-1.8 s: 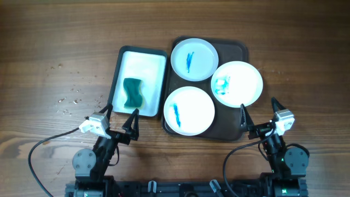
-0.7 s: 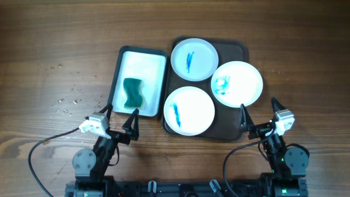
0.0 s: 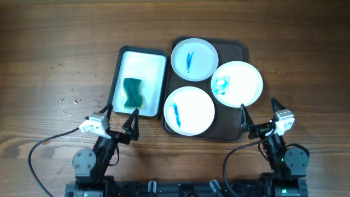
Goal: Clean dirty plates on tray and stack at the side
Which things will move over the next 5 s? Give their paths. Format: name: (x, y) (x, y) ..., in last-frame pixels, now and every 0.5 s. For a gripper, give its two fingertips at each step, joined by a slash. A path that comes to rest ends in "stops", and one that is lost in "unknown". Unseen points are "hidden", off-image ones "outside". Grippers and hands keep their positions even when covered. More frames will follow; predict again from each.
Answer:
robot's left gripper: (112, 104)/(136, 110) (112, 104)/(136, 110) (112, 104)/(137, 110) (112, 99)/(136, 106) (116, 89)/(139, 80) (122, 100)/(140, 92) (136, 100)/(137, 100) (127, 87)/(142, 83) (133, 84)/(137, 83) (132, 95)/(142, 92) (136, 99)/(136, 99)
robot's right gripper: (243, 105)/(271, 99) (243, 105)/(271, 99) (242, 105)/(271, 98) (241, 108)/(270, 96) (238, 84)/(261, 85) (221, 97)/(240, 98) (222, 98)/(236, 99) (223, 97)/(237, 98) (223, 96)/(239, 98) (224, 106)/(237, 107) (217, 110)/(227, 111)

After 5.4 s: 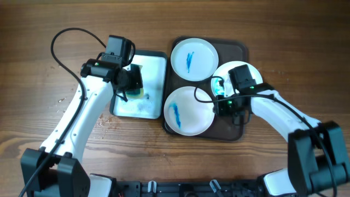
green and yellow sponge: (135, 82) (160, 84) (180, 97) (182, 102) (186, 105) (192, 109) (181, 103) (192, 95) (197, 103) (186, 100) (186, 97)
pinkish white plate: (189, 111) (190, 110) (190, 109) (190, 107) (191, 105) (192, 104) (191, 101) (196, 97) stops
white plate with blue smudge: (237, 84) (237, 84) (237, 84) (237, 84) (238, 84) (239, 83) (240, 82) (243, 79) stops
pale plate with blue streak: (194, 60) (194, 60) (194, 60) (194, 60) (194, 59) (195, 58) (196, 56) (199, 51) stops
robot's left gripper: (134, 83)/(134, 83) (153, 86)/(153, 86) (188, 106)/(188, 106) (174, 103)/(174, 103) (202, 102)/(202, 102) (190, 115)/(190, 115) (175, 103)/(175, 103) (196, 97)/(196, 97) (208, 108)/(208, 108) (179, 102)/(180, 102) (199, 99)/(199, 99)

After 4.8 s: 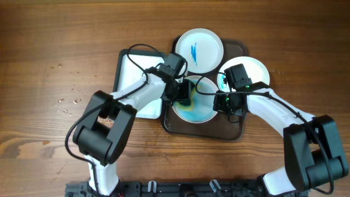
green and yellow sponge: (186, 95) (186, 99) (185, 94) (197, 90) (184, 91) (192, 94) (200, 109) (173, 91) (139, 93) (131, 99) (131, 99)
pinkish white plate: (195, 99) (195, 100) (194, 101) (195, 101) (193, 102) (193, 103) (193, 106) (193, 106) (195, 108) (186, 88) (156, 70)
robot's left gripper: (189, 98)/(189, 98) (207, 108)/(207, 108) (181, 95)/(181, 95) (196, 90)/(196, 90) (180, 93)/(180, 93) (192, 95)/(193, 95) (206, 114)/(206, 114) (172, 94)/(172, 94) (132, 89)/(132, 89) (118, 91)/(140, 82) (100, 76)/(124, 65)
robot's right gripper: (218, 108)/(218, 108) (218, 108)/(218, 108) (217, 108)/(217, 108) (218, 109)/(218, 109) (217, 109)/(217, 109) (217, 110)/(217, 110) (217, 110)/(217, 110) (217, 111)/(217, 111) (218, 111)/(218, 111) (221, 79)/(221, 79) (176, 61)/(176, 61)

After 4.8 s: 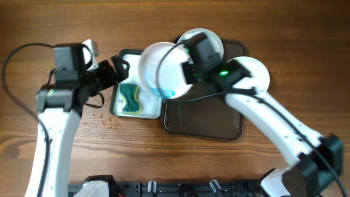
pinkish white plate: (166, 71) (142, 70) (146, 71) (150, 71) (150, 71) (149, 71) (149, 71) (149, 71) (150, 72) (151, 71) (153, 65)
robot's right gripper: (192, 63)/(192, 63) (169, 58)/(169, 58) stops

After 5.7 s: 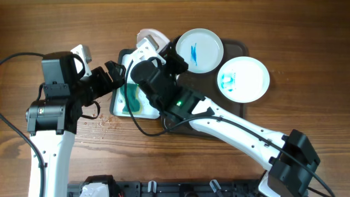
pinkish white plate: (157, 57) (171, 69) (193, 98) (192, 108) (192, 108) (191, 109) (189, 109) (209, 85) (290, 64) (284, 81) (277, 87)
robot's right gripper: (171, 43)/(171, 42) (189, 54)/(189, 54) (217, 96)/(217, 96) (214, 87)/(223, 87) (261, 78)/(271, 82) (211, 109)/(220, 109) (212, 109)/(218, 110) (230, 99)/(230, 99) (324, 70)/(324, 71) (304, 100)/(304, 100) (281, 73)/(293, 78)

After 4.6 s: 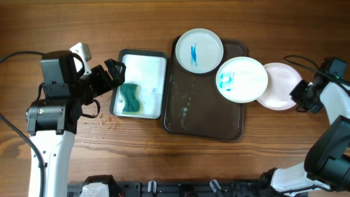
green and yellow sponge: (131, 99) (131, 99) (131, 99) (131, 99) (131, 99) (131, 99) (133, 98) (136, 93) (148, 82) (148, 88) (145, 95)
white plate with blue smudge: (242, 79) (241, 79) (233, 86) (218, 97) (204, 109) (201, 111) stops
robot's left gripper: (100, 78)/(124, 66) (100, 78)/(124, 66) (100, 78)/(124, 66) (100, 78)/(124, 67) (115, 97)/(132, 89) (131, 109)/(137, 107) (126, 91)/(144, 84) (131, 91)/(132, 91) (141, 87)/(154, 86) (146, 98)/(148, 97) (141, 88)/(153, 87)
robot's right gripper: (295, 99)/(301, 103) (271, 69)/(283, 73) (263, 84)/(264, 84) (239, 103)/(240, 103) (226, 109)/(232, 110) (229, 110)/(237, 110) stops

